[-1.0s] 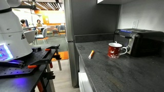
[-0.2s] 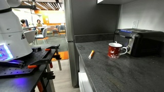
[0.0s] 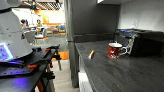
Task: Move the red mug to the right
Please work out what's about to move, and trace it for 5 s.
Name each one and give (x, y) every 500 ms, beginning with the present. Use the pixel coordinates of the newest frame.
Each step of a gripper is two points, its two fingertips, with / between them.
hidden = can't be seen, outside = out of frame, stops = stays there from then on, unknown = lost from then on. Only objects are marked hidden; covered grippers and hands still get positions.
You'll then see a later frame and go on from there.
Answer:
gripper: outside (84, 7)/(86, 8) (92, 26)/(96, 23) (98, 34)/(102, 30) (98, 33)/(102, 29) (99, 35)/(103, 31) (103, 40)/(107, 35) (110, 47)/(114, 41) (111, 51)/(116, 45) (111, 53)/(114, 49) (113, 52)/(114, 51)

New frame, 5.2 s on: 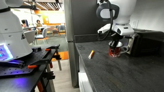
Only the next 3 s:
red patterned mug: (116, 49) (121, 53) (122, 60) (118, 64) (114, 64) (112, 64) (111, 64)
gripper: (113, 52)/(113, 51) (117, 55)/(117, 54) (117, 60)/(118, 59) (111, 65)/(113, 65) (102, 65)/(104, 64) (102, 63)/(105, 62) (95, 53)/(106, 48)

